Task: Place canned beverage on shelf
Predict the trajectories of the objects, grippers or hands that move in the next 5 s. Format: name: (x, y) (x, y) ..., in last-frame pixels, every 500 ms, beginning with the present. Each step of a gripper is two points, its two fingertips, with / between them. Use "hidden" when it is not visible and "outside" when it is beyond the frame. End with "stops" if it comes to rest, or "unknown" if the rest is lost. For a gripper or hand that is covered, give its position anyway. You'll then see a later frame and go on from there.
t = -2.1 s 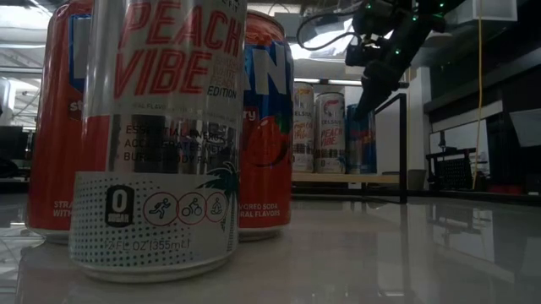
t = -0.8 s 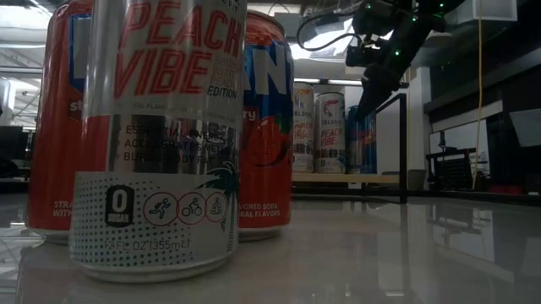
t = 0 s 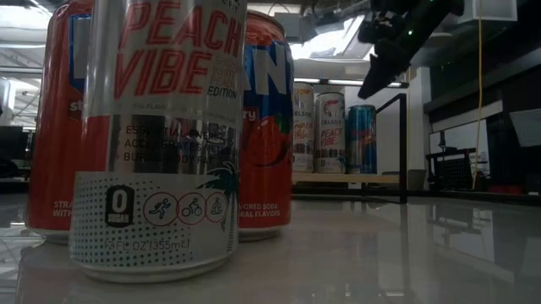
red strawberry Fanta can: (93, 120) (93, 120) (93, 120) (93, 120) (93, 120) (93, 120) (95, 120) (104, 120) (108, 121) (92, 115) (69, 107)
white Celsius Peach Vibe can: (161, 128) (161, 128) (161, 128) (161, 128) (161, 128) (161, 128) (163, 128) (181, 128) (192, 128) stops
left gripper: outside outside outside outside outside outside (88, 39)/(139, 51) (110, 40)/(142, 53) (124, 41)/(136, 55) (101, 42)/(117, 54) (64, 45)/(94, 52)
right gripper: (358, 96)/(363, 98) (366, 59)/(371, 71) (359, 53)/(397, 54) (361, 40)/(397, 42) (363, 26)/(397, 31) (356, 25)/(390, 29) (344, 33)/(379, 36) stops

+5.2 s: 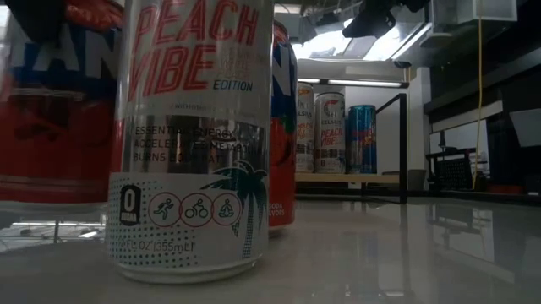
red strawberry Fanta can: (59, 103) (81, 79) (105, 76) (23, 72) (0, 72) (3, 68) (2, 80) (12, 97) (23, 113) (15, 117) (13, 117)
left gripper: (49, 46)/(85, 51) (55, 2)/(114, 13) (85, 0)/(131, 13) outside outside outside outside outside outside outside outside

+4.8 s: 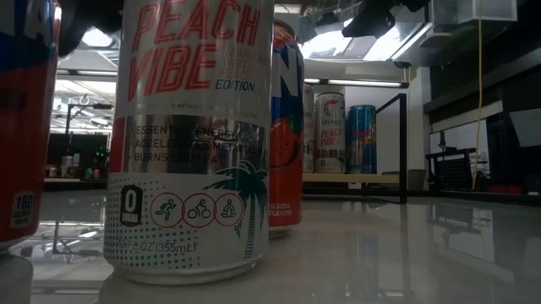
red strawberry Fanta can: (7, 117) (22, 117) (22, 117) (22, 117) (22, 117) (22, 117) (22, 117) (21, 117) (24, 117) (29, 119) (32, 120)

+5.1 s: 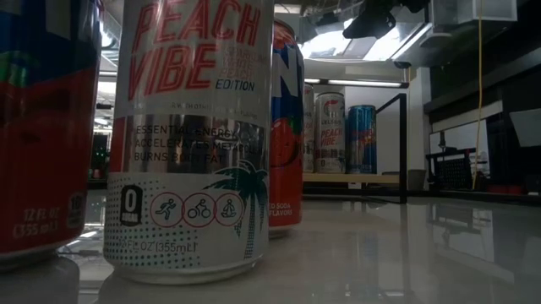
red strawberry Fanta can: (33, 120) (25, 108) (88, 25) hidden hidden hidden hidden hidden hidden hidden hidden

